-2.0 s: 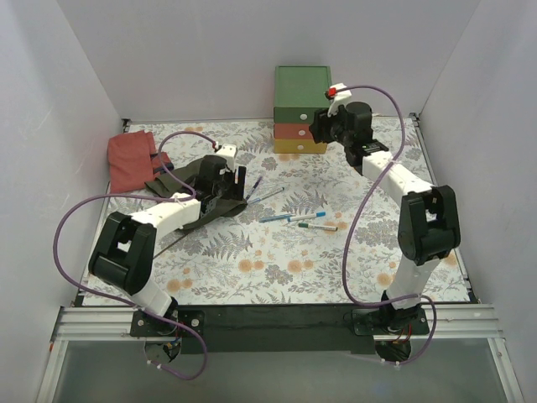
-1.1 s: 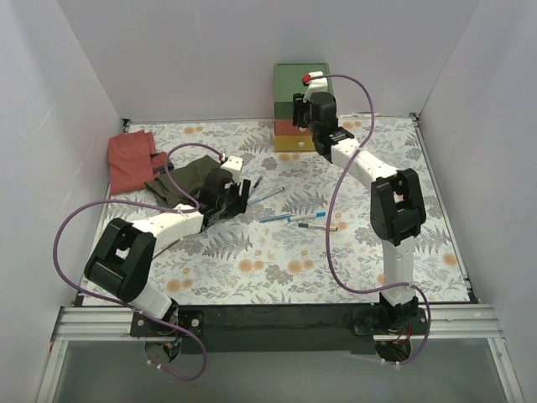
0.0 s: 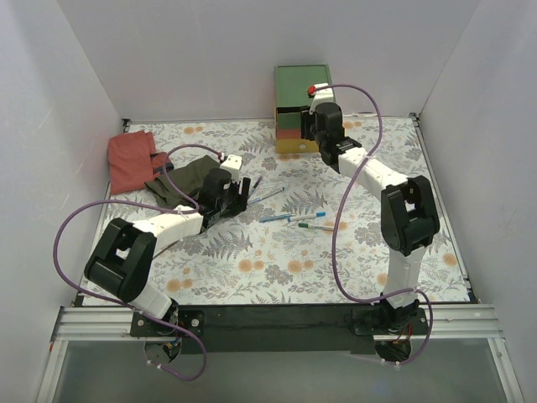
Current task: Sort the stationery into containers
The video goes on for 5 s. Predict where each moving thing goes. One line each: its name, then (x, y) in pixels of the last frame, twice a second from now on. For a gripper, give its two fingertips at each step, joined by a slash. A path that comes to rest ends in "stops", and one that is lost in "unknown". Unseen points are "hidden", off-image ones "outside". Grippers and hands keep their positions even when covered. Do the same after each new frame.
robot's right gripper: (304, 123)/(316, 121) (306, 122)/(309, 122) (300, 136)/(314, 132) (298, 124)/(307, 122) (301, 114)/(304, 113) (302, 115)/(303, 115) (307, 122)/(307, 122) (301, 121)/(314, 118) (302, 118)/(312, 116) (304, 116)/(309, 115) (310, 125)/(310, 125)

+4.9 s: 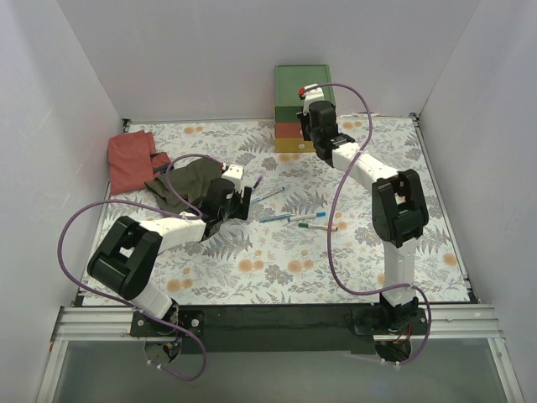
green drawer with white knob: (305, 99) (305, 99) (304, 99) (304, 100) (304, 111) (301, 126) (303, 128) (303, 128) (303, 130) (307, 130) (308, 130)
robot's left gripper: (226, 200)/(247, 205) (227, 200)/(247, 205) (227, 200)/(247, 205) (227, 202)/(247, 207) (227, 202)/(247, 207) (227, 201)/(247, 207) (225, 197)/(248, 204) (237, 148)/(257, 158) (248, 176)/(259, 181) (258, 183)/(266, 188) (254, 186)/(259, 189)
robot's right gripper: (309, 124)/(309, 124) (305, 121)/(317, 118) (302, 114)/(312, 112) (303, 116)/(308, 114) (304, 124)/(309, 122) (300, 147)/(304, 146) (296, 152)/(312, 146) (311, 163)/(332, 153) (345, 166)/(367, 158) (358, 165)/(380, 157) (363, 166)/(385, 160)

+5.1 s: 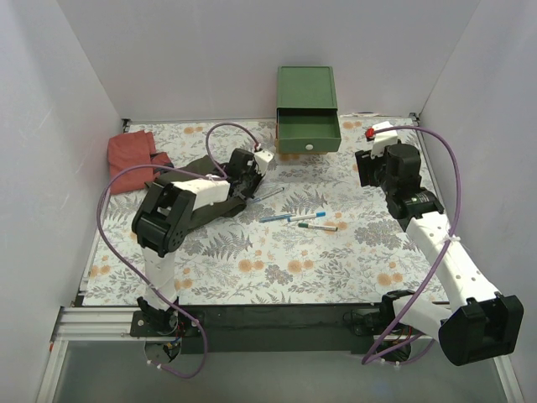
purple pen: (254, 187) (257, 115) (285, 118) (303, 116) (310, 116) hidden hidden hidden hidden hidden hidden
thin white and blue pen: (266, 196) (266, 196) (266, 196) (266, 196) (266, 196) (266, 196) (266, 196) (266, 196) (266, 196) (266, 196) (287, 151)
robot's left gripper: (253, 188)/(255, 190) (250, 122)/(252, 125) (278, 122)/(279, 125) (297, 112)/(298, 115) (302, 112)/(306, 122) (253, 112)/(266, 129) (248, 186)/(255, 196) (256, 193)/(262, 201) (259, 195)/(264, 201) (260, 197)/(262, 200) (279, 129)/(281, 133)
robot's right gripper: (363, 166)/(384, 160) (365, 167)/(385, 161) (367, 165)/(387, 160) (369, 165)/(389, 160) (374, 166)/(394, 161) (374, 169)/(394, 165) (369, 173)/(389, 167) stops

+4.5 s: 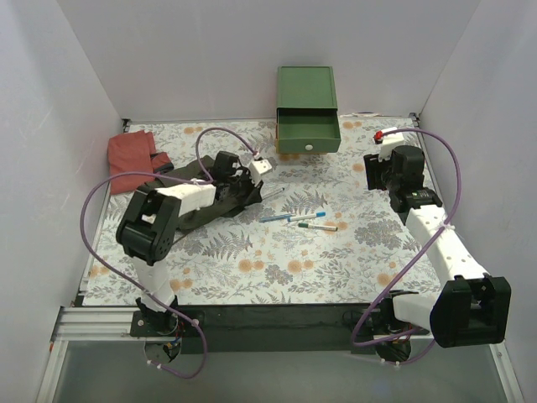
thin white and blue pen: (266, 196) (289, 148) (301, 122) hidden hidden hidden hidden hidden hidden hidden hidden
light blue pen: (275, 218) (275, 218) (275, 218) (275, 218) (275, 218) (275, 218) (276, 218) (278, 218) (280, 217) (287, 188) (304, 145)
robot's left gripper: (260, 197)/(262, 200) (279, 129)/(281, 133) (297, 129)/(298, 132) (290, 119)/(298, 135) (275, 188)/(277, 196) (270, 220)/(272, 229) (272, 217)/(275, 224) (272, 214)/(274, 220) (271, 216)/(274, 225) (275, 214)/(276, 217) (298, 125)/(299, 129)
robot's right gripper: (371, 173)/(392, 168) (371, 173)/(391, 168) (372, 176)/(392, 171) (373, 182)/(393, 177) (370, 182)/(391, 178) (369, 183)/(389, 178) (370, 186)/(390, 181) (369, 188)/(389, 183) (369, 188)/(389, 183) (369, 193)/(389, 187) (369, 193)/(389, 188)

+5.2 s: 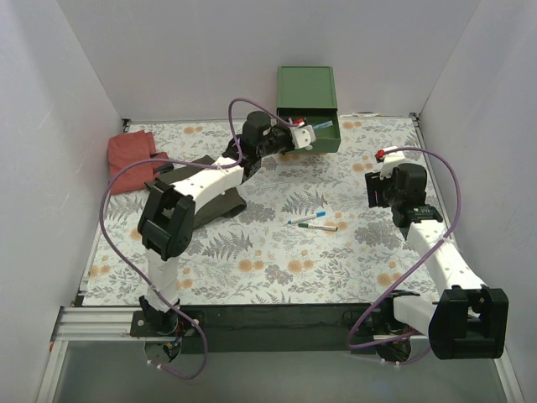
white marker with blue cap: (306, 217) (306, 217) (306, 217) (306, 217) (307, 217) (308, 217) (309, 210) (325, 147) (319, 131) (310, 124) (309, 128)
robot's left gripper: (306, 129)/(307, 133) (297, 111)/(306, 129) (291, 169)/(293, 182) (292, 212)/(294, 223) (302, 213)/(305, 221) (303, 217)/(306, 223) (302, 215)/(303, 218) (322, 136)/(324, 140) (315, 123)/(318, 131) (298, 120)/(308, 138) (287, 215)/(290, 228)
robot's right gripper: (370, 191)/(390, 186) (372, 191)/(393, 186) (371, 198)/(390, 194) (372, 197)/(391, 192) (372, 198)/(391, 193) (372, 202)/(392, 197) stops

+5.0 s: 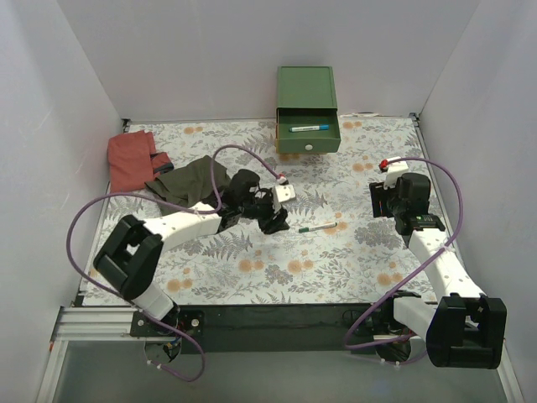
green drawer with white knob: (308, 130) (308, 130) (308, 130) (308, 130) (308, 130) (308, 130) (308, 130) (307, 125) (307, 114) (306, 106) (305, 100)
white marker with green cap: (318, 228) (318, 228) (318, 228) (320, 178) (321, 116) (312, 116) (309, 135) (309, 138) hidden hidden hidden
robot's left gripper: (287, 215)/(290, 228) (305, 221)/(307, 231) (313, 224)/(315, 232) (307, 227)/(308, 231) (313, 117)/(315, 123) (304, 117)/(306, 123) (282, 90)/(297, 110) (206, 148)/(233, 154) (215, 183)/(241, 187) (220, 183)/(245, 188) (225, 161)/(250, 167)
robot's right gripper: (375, 202)/(395, 197) (375, 202)/(395, 197) (378, 204)/(398, 200) (377, 207)/(397, 203) (375, 206)/(395, 201) (379, 205)/(399, 201) (368, 188)/(379, 184) (323, 157)/(323, 157) (320, 135)/(320, 135) (318, 120)/(318, 120) (324, 124)/(324, 124)

